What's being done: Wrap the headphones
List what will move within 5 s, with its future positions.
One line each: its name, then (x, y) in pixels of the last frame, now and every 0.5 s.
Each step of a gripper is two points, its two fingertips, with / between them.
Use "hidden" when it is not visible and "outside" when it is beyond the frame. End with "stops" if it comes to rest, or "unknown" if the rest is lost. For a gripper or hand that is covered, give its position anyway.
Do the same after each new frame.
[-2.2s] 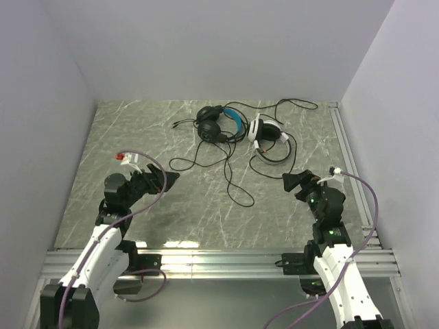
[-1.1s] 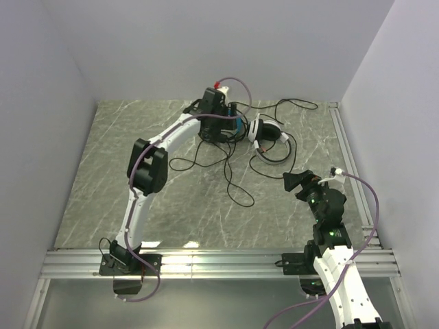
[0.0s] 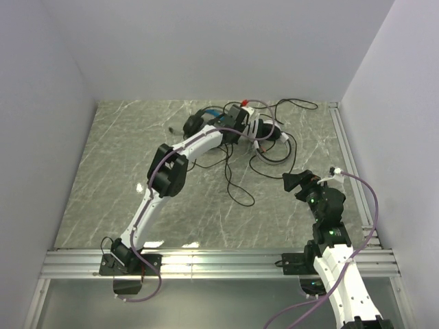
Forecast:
black and blue headphones: (209, 127) (188, 156) (186, 166) (186, 167) (186, 167) (186, 167) (186, 167) (195, 158) (226, 154) (244, 178) (237, 178)
black headphone cable: (218, 164) (211, 188) (211, 189) (211, 189) (211, 189) (211, 189) (211, 189) (218, 190) (230, 194) (232, 198) (233, 199)
left gripper: (237, 138)/(233, 142) (216, 162)/(211, 164) (217, 177)/(213, 177) (225, 172)/(218, 171) (233, 165)/(222, 163) (228, 164)/(216, 163) (220, 166)/(209, 165) (225, 157)/(221, 158) (247, 146)/(245, 150) (254, 161)/(252, 165) (238, 160)/(236, 164)
right gripper: (283, 174)/(285, 191) (283, 174)/(285, 191) (283, 174)/(285, 191) (283, 174)/(285, 191) (283, 174)/(285, 191) (283, 174)/(285, 191) (283, 174)/(285, 191) (280, 174)/(284, 190) (277, 172)/(284, 189) (276, 170)/(284, 187) (265, 175)/(275, 190)

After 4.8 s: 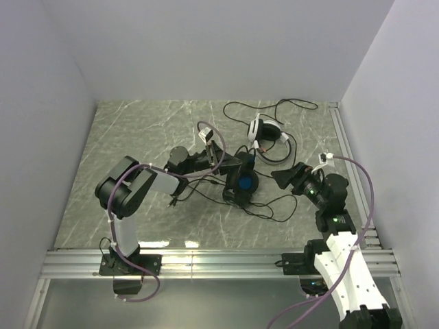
black and blue headphones: (240, 180) (232, 176) (225, 174) (211, 179) stops
black headphone cable: (233, 199) (233, 200) (232, 200) (231, 205) stops
left gripper: (244, 162)/(241, 165) (227, 157)/(224, 160) (219, 147)/(206, 155) (188, 149)/(180, 158) (176, 145)/(173, 156) (185, 157)/(179, 164) (191, 165)/(182, 170) (188, 165)/(180, 170) (185, 165)/(177, 171) (187, 172)/(179, 176) (188, 172)/(182, 175)
right gripper: (271, 173)/(281, 188) (251, 179)/(261, 192) (237, 178)/(248, 189) (234, 172)/(247, 184) (235, 170)/(248, 183) (235, 172)/(248, 184) (235, 174)/(248, 186) stops

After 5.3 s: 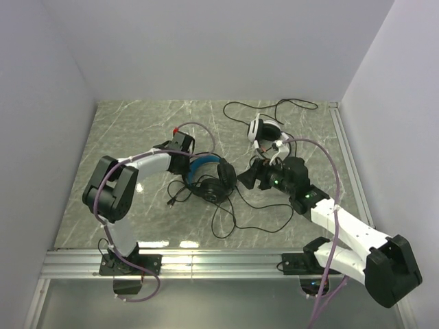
black and blue headphones: (209, 178) (211, 165) (210, 148) (212, 143) (216, 139) (213, 137) (206, 134) (203, 132) (206, 134) (211, 137) (211, 150)
black headphone cable: (230, 208) (229, 203) (226, 197) (226, 195) (226, 194) (224, 198) (222, 203) (221, 205) (221, 205) (223, 201) (227, 194)
left gripper: (189, 171)/(184, 174) (183, 164)/(179, 166) (179, 151)/(176, 154) (180, 147)/(178, 150) (185, 145)/(183, 148) (183, 143)/(181, 146) (176, 143)/(174, 146) (173, 141)/(170, 143) (176, 138)/(174, 141) (179, 140)/(177, 143) (177, 151)/(175, 153)
right gripper: (237, 178)/(250, 189) (237, 189)/(253, 202) (225, 201)/(246, 214) (213, 204)/(235, 217) (209, 199)/(226, 210) (204, 202)/(207, 206) (194, 203)/(196, 206) (193, 201)/(195, 204) (199, 195)/(201, 198) (213, 177)/(214, 180) (224, 156)/(225, 158)

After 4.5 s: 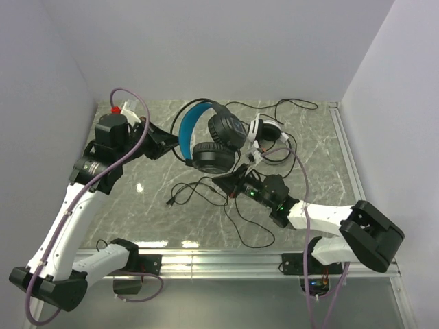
black and blue headphones: (211, 136) (211, 149) (211, 162) (218, 165) (224, 171) (221, 185) (206, 167) (201, 145) (206, 130) (210, 119) (204, 113)
black headphone cable: (223, 202) (227, 195) (231, 188) (232, 186) (233, 184) (236, 184) (236, 187) (235, 187) (233, 183) (233, 181) (230, 180)
left gripper: (179, 140)/(177, 143) (177, 150)/(175, 153) (175, 160)/(173, 163) (182, 162)/(180, 165) (189, 165)/(186, 168) (188, 173)/(184, 175) (173, 160)/(170, 163) (168, 143)/(165, 147) (172, 132)/(170, 136) (177, 124)/(175, 128) (173, 123)/(171, 126)
right gripper: (212, 179)/(213, 181) (223, 158)/(224, 160) (234, 137)/(235, 139) (232, 129)/(233, 131) (230, 123)/(232, 125) (229, 117)/(231, 119) (233, 140)/(242, 149) (228, 163)/(242, 177) (215, 175)/(232, 190) (201, 181)/(221, 198) (201, 183)/(210, 192)

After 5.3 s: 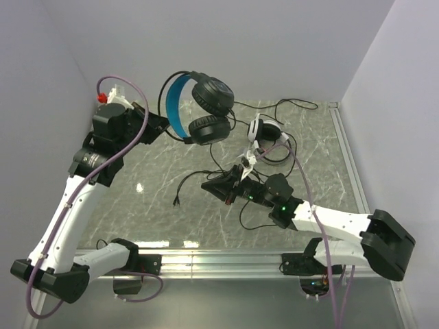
black and blue headphones: (199, 108) (192, 110) (199, 117) (207, 126) (212, 126) (213, 138) (215, 151) (219, 157) (224, 158) (226, 150) (226, 141)
black headphone cable: (228, 180) (224, 189) (223, 201) (222, 205) (222, 205) (225, 204) (228, 203) (229, 203) (229, 205) stops
left gripper: (169, 122)/(167, 125) (162, 126)/(160, 129) (173, 134)/(171, 137) (183, 140)/(181, 144) (188, 136)/(185, 139) (187, 142)/(184, 145) (185, 148)/(182, 151) (189, 150)/(186, 153) (197, 148)/(194, 151) (199, 143)/(196, 147) (200, 138)/(198, 142)
right gripper: (201, 185)/(202, 188) (194, 196)/(196, 199) (188, 167)/(189, 170) (185, 143)/(187, 146) (189, 139)/(191, 142) (206, 139)/(208, 141) (224, 138)/(225, 141) (238, 141)/(239, 144) (248, 148)/(250, 151) (245, 150)/(246, 153) (239, 152)/(241, 155)

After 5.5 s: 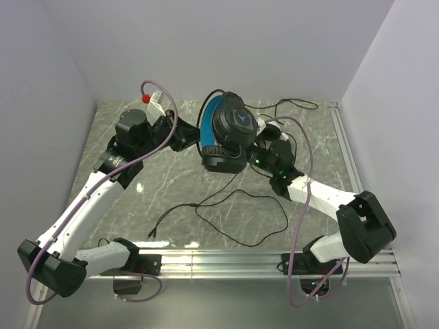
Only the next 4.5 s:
black and blue headphones: (227, 132) (216, 112) (199, 102) (190, 105) (193, 118) (198, 126) (201, 125) (204, 124) (207, 121) (207, 119)
black headphone cable: (224, 205) (221, 202) (215, 199) (211, 200) (211, 207) (214, 212) (217, 214) stops
left gripper: (202, 133)/(200, 137) (189, 124)/(187, 128) (172, 121)/(170, 125) (165, 128)/(163, 132) (171, 141)/(168, 144) (176, 147)/(173, 150) (183, 146)/(180, 149) (188, 143)/(185, 146) (187, 140)/(184, 143) (186, 138)/(183, 141)
right gripper: (234, 154)/(235, 156) (200, 161)/(202, 164) (189, 183)/(189, 186) (186, 196)/(187, 198) (185, 192)/(186, 194) (185, 180)/(185, 183) (185, 177)/(185, 180) (184, 177)/(185, 179) (184, 181)/(185, 183) (184, 183)/(185, 186)

